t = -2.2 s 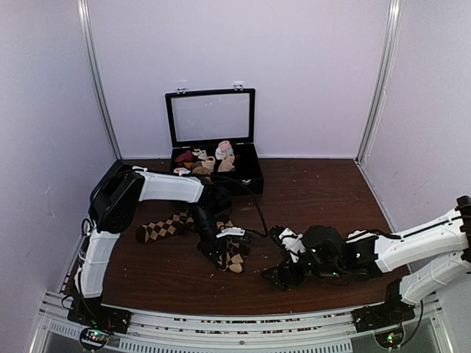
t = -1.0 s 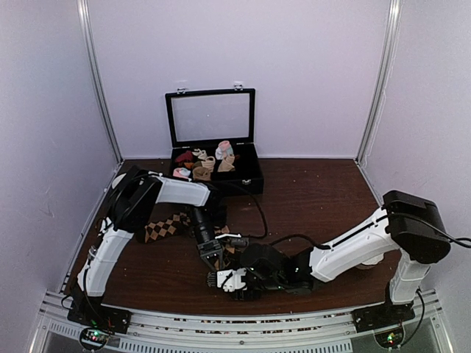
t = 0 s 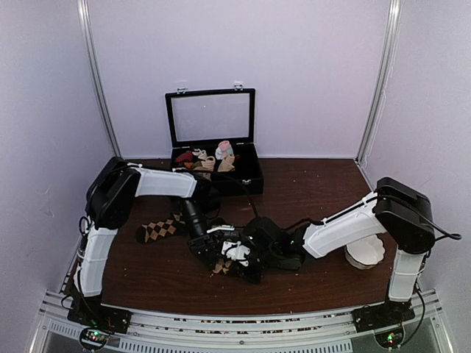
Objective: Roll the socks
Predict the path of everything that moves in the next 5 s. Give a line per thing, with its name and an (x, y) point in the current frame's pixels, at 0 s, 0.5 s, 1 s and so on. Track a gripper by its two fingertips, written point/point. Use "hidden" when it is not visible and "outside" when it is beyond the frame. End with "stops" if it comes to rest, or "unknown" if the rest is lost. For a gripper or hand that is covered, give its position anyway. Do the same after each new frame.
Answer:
brown argyle sock: (227, 252) (229, 253) (231, 254) (232, 254) (234, 254) (236, 255) (238, 257) (238, 259) (236, 259) (233, 258) (230, 258)
left gripper: (210, 269)/(219, 265) (188, 242)/(199, 237) (175, 226)/(188, 222) (201, 264)/(210, 260) (227, 281)/(238, 274) (232, 280)/(243, 274) (234, 277)/(242, 272) (229, 273)/(235, 269) (226, 272)/(231, 269) (223, 270)/(229, 266) (220, 269)/(226, 265)
right gripper: (233, 274)/(241, 278) (235, 276)/(242, 280) (237, 279)/(242, 282) (237, 279)/(242, 282) (240, 276)/(246, 280) (245, 274)/(250, 278) (255, 268)/(263, 276) (267, 262)/(282, 276) (262, 268)/(279, 285) (248, 278)/(263, 290) (239, 283)/(251, 293)

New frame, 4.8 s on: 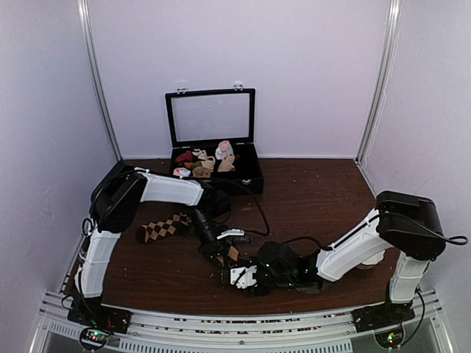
brown argyle sock: (231, 257) (228, 258) (225, 259) (224, 259) (223, 256) (217, 252) (215, 253) (219, 256) stops
left gripper: (221, 268)/(227, 265) (218, 269)/(224, 266) (216, 270)/(223, 267) (216, 270)/(223, 267) (216, 272)/(222, 268) (207, 251)/(215, 247) (204, 242)/(216, 237) (213, 242)/(227, 236) (196, 221)/(212, 216) (203, 261)/(215, 254) (212, 273)/(221, 268)
right gripper: (239, 284)/(252, 294) (238, 281)/(250, 292) (242, 279)/(255, 290) (237, 279)/(250, 289) (238, 278)/(249, 286) (237, 275)/(248, 284) (232, 274)/(244, 282) (226, 275)/(236, 280) (222, 273)/(228, 277) (223, 270)/(228, 274) (225, 269)/(231, 273)

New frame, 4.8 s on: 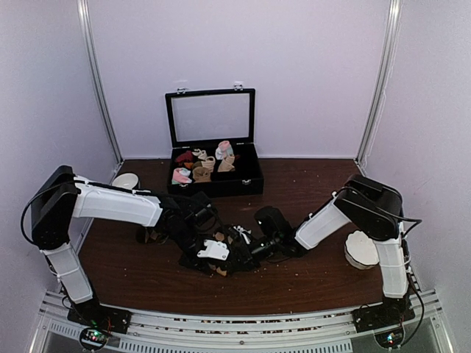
left gripper: (210, 276)/(219, 270) (214, 270)/(223, 266) (217, 265)/(223, 261) (217, 263)/(222, 260) (217, 263)/(222, 260) (217, 264)/(222, 261) (216, 264)/(222, 261) (216, 264)/(222, 261) (215, 263)/(221, 260) (209, 248)/(214, 245) (202, 245)/(207, 241)
right gripper: (224, 270)/(230, 274) (227, 269)/(232, 273) (231, 268)/(235, 272) (245, 269)/(257, 277) (239, 275)/(257, 284) (230, 280)/(246, 287) (235, 281)/(246, 288) (233, 278)/(244, 284) (231, 275)/(243, 281) (227, 274)/(239, 280) (221, 270)/(231, 276)

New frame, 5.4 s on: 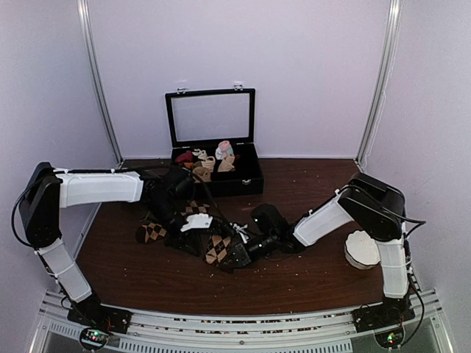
brown argyle sock: (218, 249) hidden hidden (230, 250) (231, 251) (226, 250) (217, 253) (210, 255) stops
left gripper: (197, 256)/(202, 250) (208, 266)/(218, 261) (217, 265)/(226, 261) (224, 263)/(232, 259) (223, 259)/(229, 255) (217, 257)/(223, 252) (209, 261)/(216, 257) (204, 263)/(213, 259) (203, 262)/(212, 258) (202, 253)/(210, 250) (206, 240)/(212, 237)
right gripper: (219, 265)/(224, 270) (221, 264)/(227, 269) (228, 261)/(234, 266) (238, 259)/(244, 264) (253, 262)/(263, 269) (259, 259)/(278, 275) (238, 276)/(260, 286) (232, 275)/(243, 281) (230, 276)/(241, 282) stops

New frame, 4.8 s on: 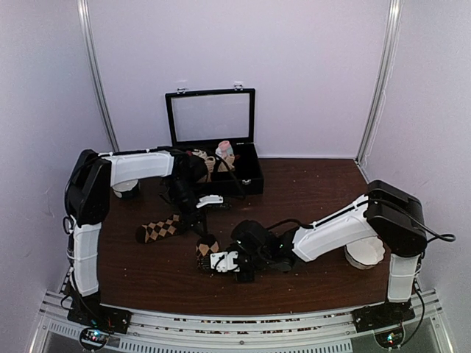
brown argyle sock: (208, 252) (212, 253) (214, 257) (215, 257) (214, 258) (214, 259) (214, 260) (214, 260) (215, 261) stops
left gripper: (202, 238)/(207, 235) (214, 246)/(222, 243) (214, 250)/(224, 246) (210, 230)/(220, 230) (202, 253)/(210, 249) (206, 271)/(216, 266) (207, 273)/(218, 268) (204, 269)/(215, 265) (206, 268)/(215, 264) (209, 268)/(216, 264) (211, 268)/(216, 263)
right gripper: (227, 274)/(238, 282) (227, 278)/(238, 285) (221, 276)/(230, 281) (216, 273)/(223, 277) (217, 272)/(223, 276) (218, 272)/(223, 276) (218, 271)/(223, 275) (219, 271)/(224, 274) (226, 264)/(234, 270) (234, 256)/(246, 265) (257, 254)/(272, 267)

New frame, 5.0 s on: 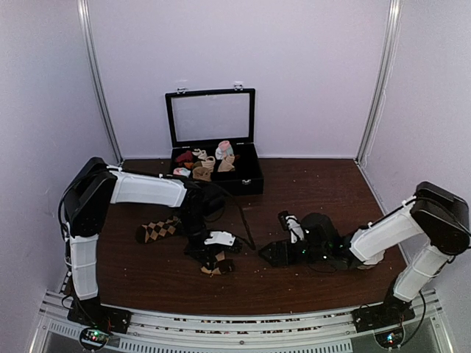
brown argyle sock: (217, 263) (216, 262) (214, 261) (213, 262) (213, 260) (209, 262) (207, 263) (208, 263) (209, 263) (211, 264) (219, 265)
left gripper: (211, 268)/(216, 263) (208, 268)/(215, 263) (207, 267)/(213, 264) (207, 267)/(213, 264) (199, 263)/(209, 259) (169, 229)/(183, 222) (152, 212)/(167, 205) (175, 258)/(186, 259) (197, 273)/(208, 268) (202, 275)/(214, 270) (208, 273)/(219, 268)
right gripper: (258, 253)/(272, 265) (247, 268)/(265, 283) (223, 283)/(235, 293) (219, 278)/(230, 286) (222, 278)/(233, 285) (217, 275)/(228, 282) (212, 273)/(223, 279) (210, 270)/(216, 274) (214, 268)/(221, 272) (219, 266)/(226, 271) (227, 263)/(233, 269)

